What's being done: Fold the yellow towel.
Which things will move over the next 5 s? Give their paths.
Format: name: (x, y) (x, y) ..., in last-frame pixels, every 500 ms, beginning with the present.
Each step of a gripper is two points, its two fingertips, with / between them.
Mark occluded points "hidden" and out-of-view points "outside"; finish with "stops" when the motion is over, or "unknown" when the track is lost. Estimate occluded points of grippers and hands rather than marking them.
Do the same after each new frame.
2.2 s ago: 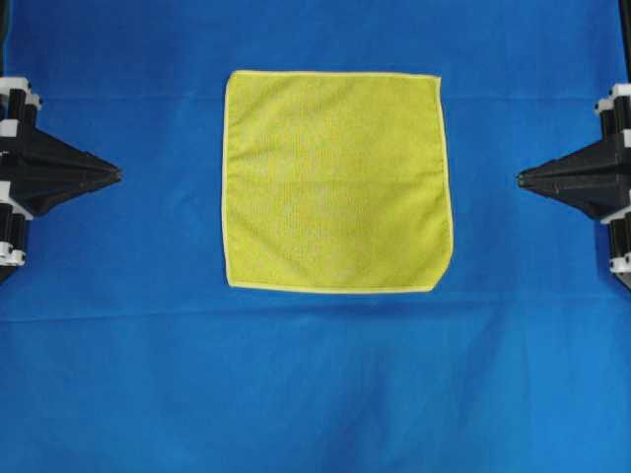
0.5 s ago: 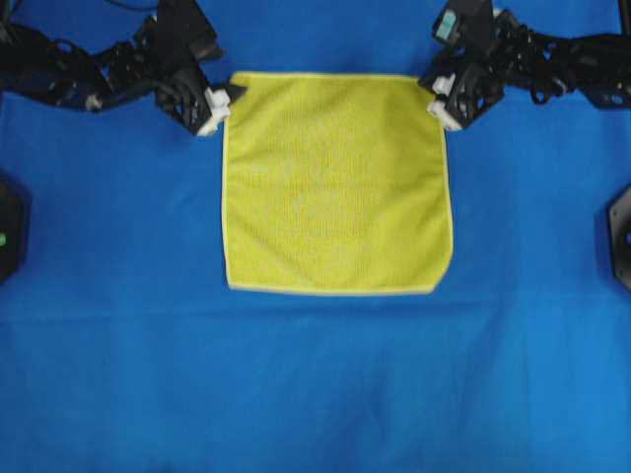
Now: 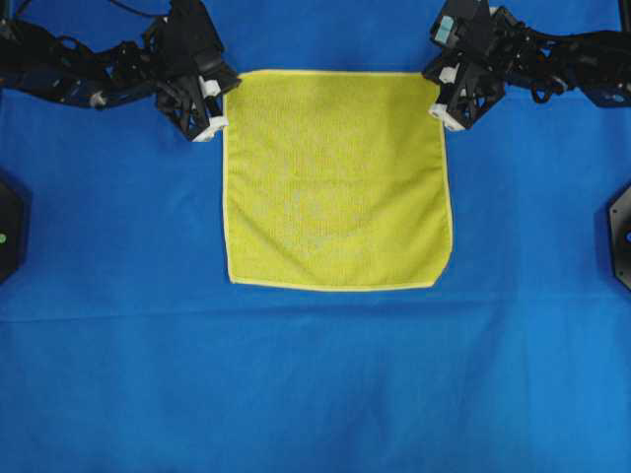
yellow towel: (336, 180) (336, 169) (336, 189) (335, 210) (335, 225) (334, 226) (334, 226) (334, 225) (334, 225) (338, 215) (346, 192)
robot's left gripper: (239, 71)/(242, 78) (242, 53)/(246, 61) (245, 72)/(249, 80) (241, 180)/(241, 189) (240, 254)/(239, 263) (247, 244)/(241, 277) (256, 219)/(248, 268) (251, 167)/(253, 212) (251, 152)/(256, 192) (243, 174)/(243, 182) (247, 153)/(248, 162)
robot's right gripper: (423, 79)/(431, 64) (428, 62)/(437, 47) (428, 77)/(436, 62) (430, 176)/(436, 160) (433, 253)/(437, 236) (429, 257)/(432, 238) (422, 271)/(428, 213) (422, 206)/(438, 156) (421, 201)/(438, 156) (426, 184)/(432, 168) (444, 150)/(452, 132)

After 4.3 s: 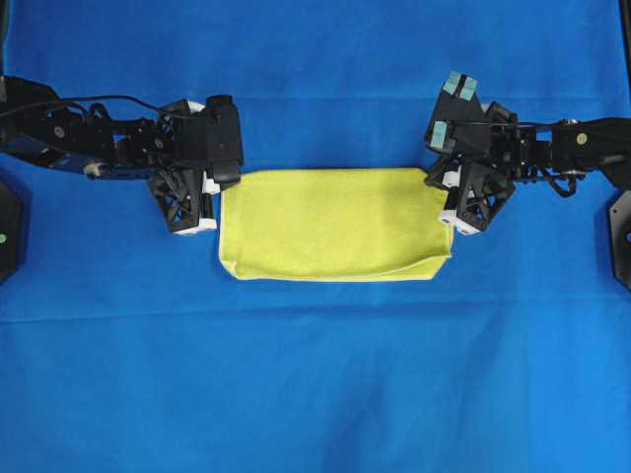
yellow towel: (334, 225) (342, 202) (350, 179) (355, 156) (354, 133) (369, 144) (425, 155) (408, 171) (375, 172) (368, 173) (361, 173)
robot's left gripper: (243, 173)/(244, 181) (245, 169)/(246, 177) (242, 137)/(243, 146) (259, 186)/(259, 196) (329, 247)/(327, 258) (377, 256)/(376, 267) (454, 269)/(452, 279) (411, 278)/(410, 287) (342, 281)/(341, 289) (339, 280)/(338, 289) (326, 244)/(318, 293)
robot's right gripper: (426, 186)/(432, 170) (432, 172)/(439, 155) (460, 135)/(468, 115) (450, 97)/(460, 79) (383, 21)/(394, 3) (363, 17)/outside (441, 32)/(453, 15) (386, 59)/(395, 43) (341, 65)/(350, 49) (341, 67)/(350, 50) (337, 79)/(361, 36)

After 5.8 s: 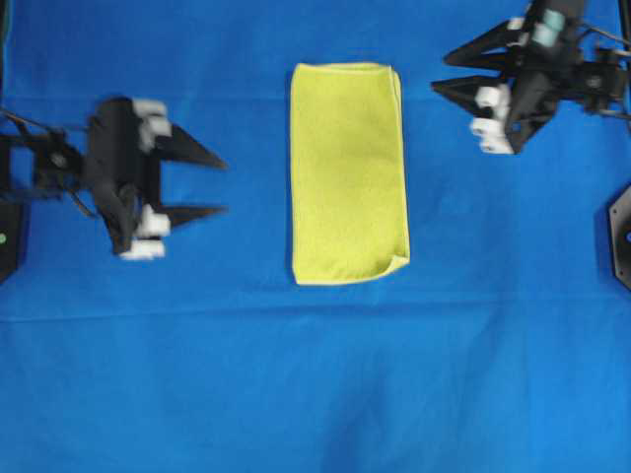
yellow towel: (349, 173) (349, 173) (349, 173) (349, 172) (349, 170) (349, 161) (350, 148) (352, 149) (353, 166) (352, 192) (353, 198)
robot's left gripper: (229, 160)/(229, 213) (206, 133)/(210, 185) (237, 93)/(247, 145) (302, 50)/(317, 94) (306, 45)/(322, 81) (315, 64)/(318, 72) (318, 37)/(321, 46) (318, 30)/(321, 39) (310, 121)/(310, 132) (302, 201)/(302, 210) (306, 234)/(305, 243)
robot's right gripper: (426, 96)/(450, 47) (458, 120)/(478, 73) (442, 89)/(466, 44) (383, 81)/(408, 41) (381, 88)/(406, 52) (388, 80)/(398, 65) (396, 55)/(408, 40) (402, 49)/(414, 34) (413, 119)/(423, 101) (417, 196)/(424, 177) (417, 224)/(424, 206)

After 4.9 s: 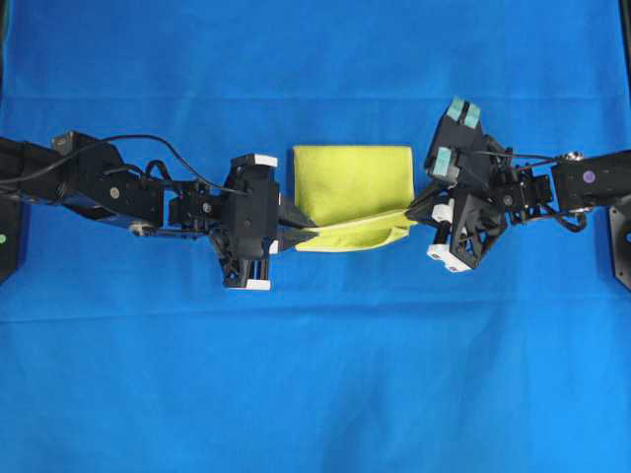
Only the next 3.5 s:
robot's left gripper: (307, 232)/(306, 242) (305, 234)/(304, 246) (306, 215)/(301, 260) (275, 190)/(268, 241) (186, 162)/(182, 218) (107, 164)/(104, 219) (102, 164)/(99, 219) (102, 160)/(100, 214)
robot's right gripper: (418, 222)/(425, 204) (405, 231)/(415, 205) (401, 242)/(417, 196) (427, 211)/(444, 158) (504, 182)/(517, 122) (538, 185)/(550, 129) (534, 193)/(545, 137) (534, 193)/(544, 137)

